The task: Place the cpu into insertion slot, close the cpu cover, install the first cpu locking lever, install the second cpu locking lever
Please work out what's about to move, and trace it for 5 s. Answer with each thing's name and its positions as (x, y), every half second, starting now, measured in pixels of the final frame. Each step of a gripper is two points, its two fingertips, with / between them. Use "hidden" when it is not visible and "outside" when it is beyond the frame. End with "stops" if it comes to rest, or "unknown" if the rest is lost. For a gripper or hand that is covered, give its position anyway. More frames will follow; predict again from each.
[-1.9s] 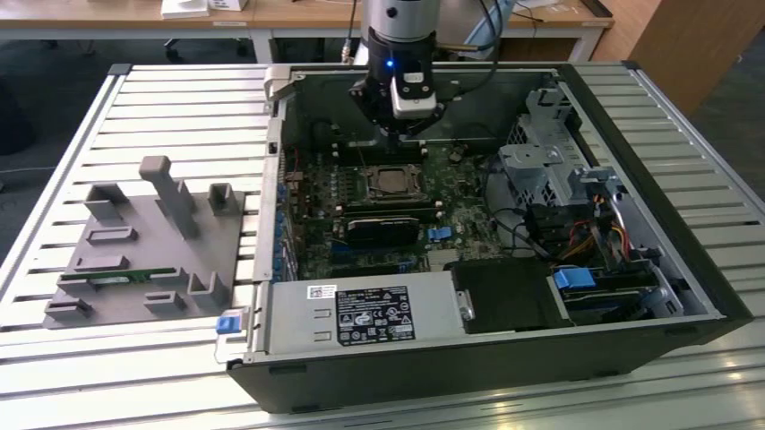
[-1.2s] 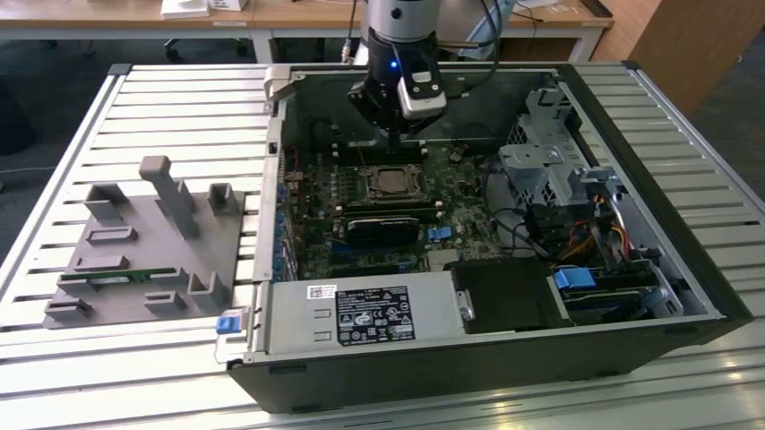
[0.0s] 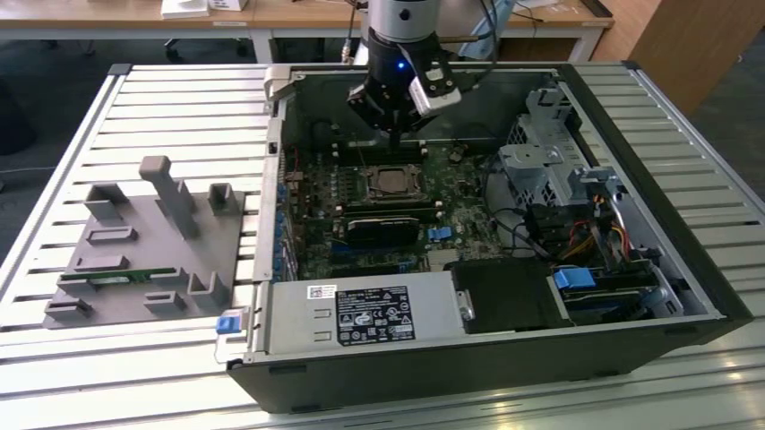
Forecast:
gripper: (394, 158)/(393, 158) (393, 158)/(393, 158) (393, 157)/(393, 157) (392, 157)/(392, 158) (385, 158)/(384, 158) (381, 159)/(380, 159) (379, 159)/(379, 159) (377, 159)/(377, 159) (366, 160)/(366, 160) (360, 161)/(360, 161) (353, 161)/(353, 161)

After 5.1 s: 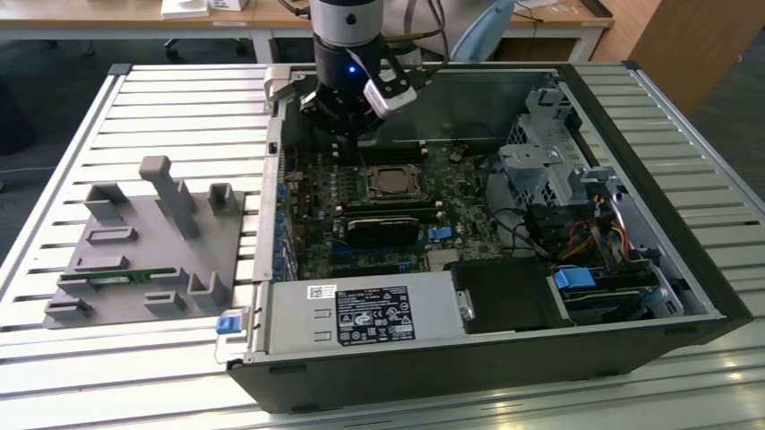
metal cpu locking lever: (363, 158) (363, 158) (363, 158) (363, 158) (363, 158) (364, 157) (365, 157) (367, 156) (372, 155) (381, 157) (386, 158)
gripper: (352, 161)/(352, 161) (350, 160)/(350, 160) (349, 158)/(349, 158) (348, 156)/(348, 156) (348, 153)/(348, 153) (351, 153)/(350, 153) (358, 152)/(358, 152) (363, 151)/(363, 151) stops

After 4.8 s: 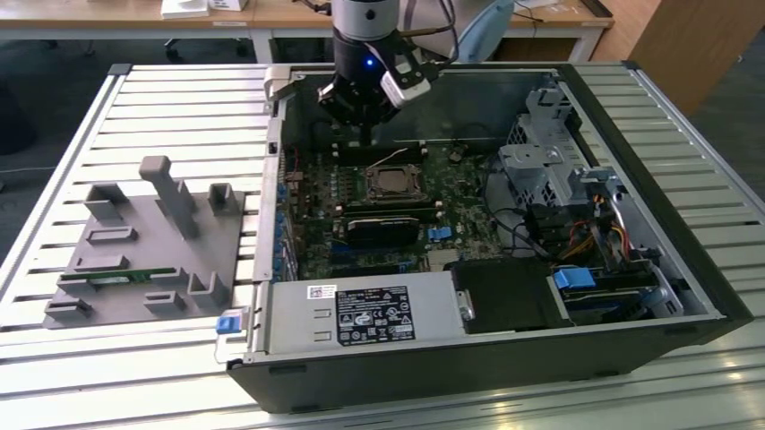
gripper: (365, 151)/(365, 151) (366, 150)/(366, 150) (372, 152)/(372, 152) (375, 155)/(374, 155) (378, 156)/(377, 156) (381, 158)/(381, 158) (383, 160)/(383, 160) (385, 160)/(385, 160) (387, 160)/(387, 160) stops

